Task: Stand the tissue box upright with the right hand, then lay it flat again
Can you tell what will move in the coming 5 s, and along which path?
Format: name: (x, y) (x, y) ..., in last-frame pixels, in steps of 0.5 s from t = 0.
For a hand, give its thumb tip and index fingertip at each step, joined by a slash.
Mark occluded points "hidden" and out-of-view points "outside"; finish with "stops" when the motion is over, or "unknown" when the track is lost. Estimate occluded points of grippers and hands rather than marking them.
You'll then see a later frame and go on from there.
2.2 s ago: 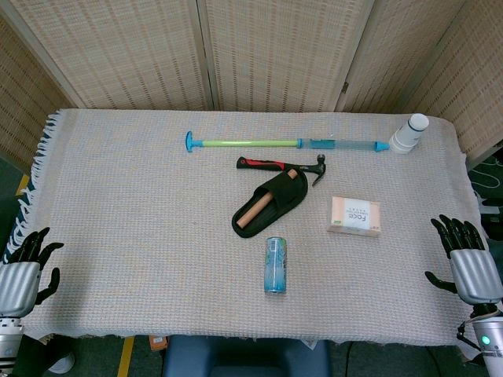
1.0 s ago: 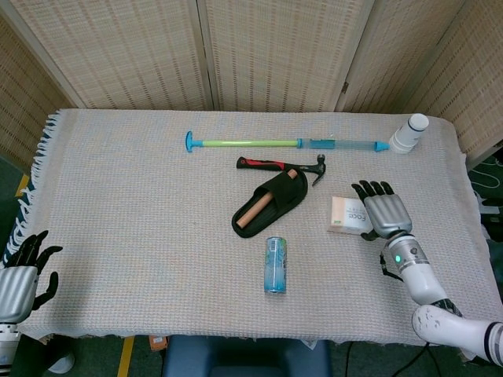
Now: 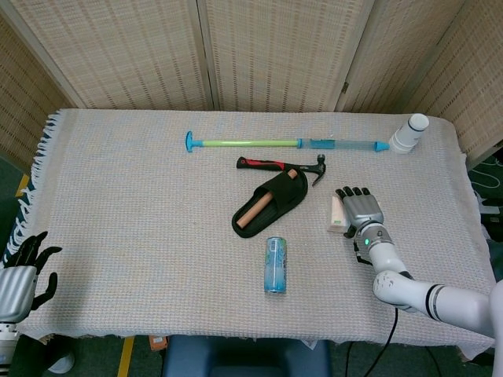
peach and white tissue pack: (354, 216) (356, 218) (346, 215) (333, 206) (343, 214) (348, 221) (351, 226) stops
right robot hand: (344, 235)/(336, 190) (343, 235)/(336, 198) (337, 230)/(332, 195) (329, 218)/(337, 182) (341, 227)/(348, 188) (347, 234)/(353, 196) (349, 240)/(356, 203) (351, 241)/(358, 196) (354, 247)/(355, 197) (365, 250)/(373, 192) (357, 251)/(356, 195)

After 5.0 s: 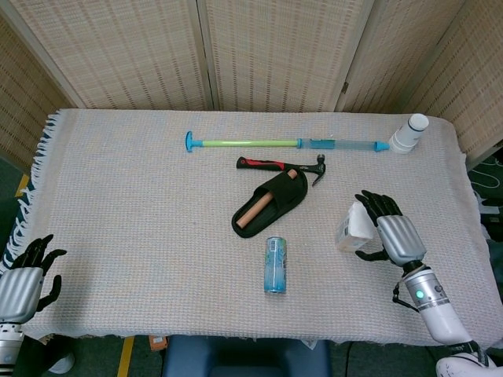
peach and white tissue pack: (354, 227) (354, 227) (355, 225) (356, 225) (355, 224) (355, 223) (352, 221) (338, 209) (348, 205) (347, 213) (350, 217)
right robot hand: (356, 252)/(355, 196) (364, 240)/(366, 186) (360, 236)/(363, 183) (361, 236)/(362, 192) (359, 235)/(359, 197) (357, 234)/(357, 197) (354, 232)/(356, 196) (347, 222)/(353, 185) (361, 217)/(370, 182) (359, 226)/(369, 193) (364, 231)/(372, 198)

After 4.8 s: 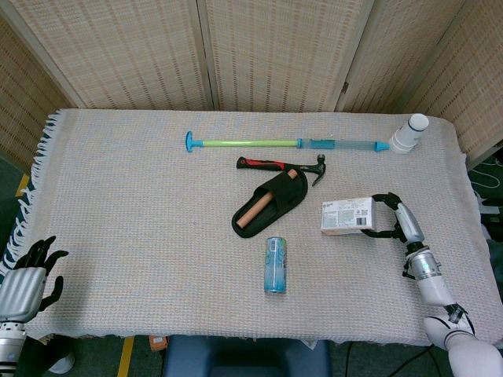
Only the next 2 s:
peach and white tissue pack: (348, 216) (354, 218) (359, 220) stops
right robot hand: (362, 230)/(371, 197) (367, 233)/(374, 199) (372, 237)/(378, 201) (379, 249)/(385, 199) (414, 263)/(426, 210)

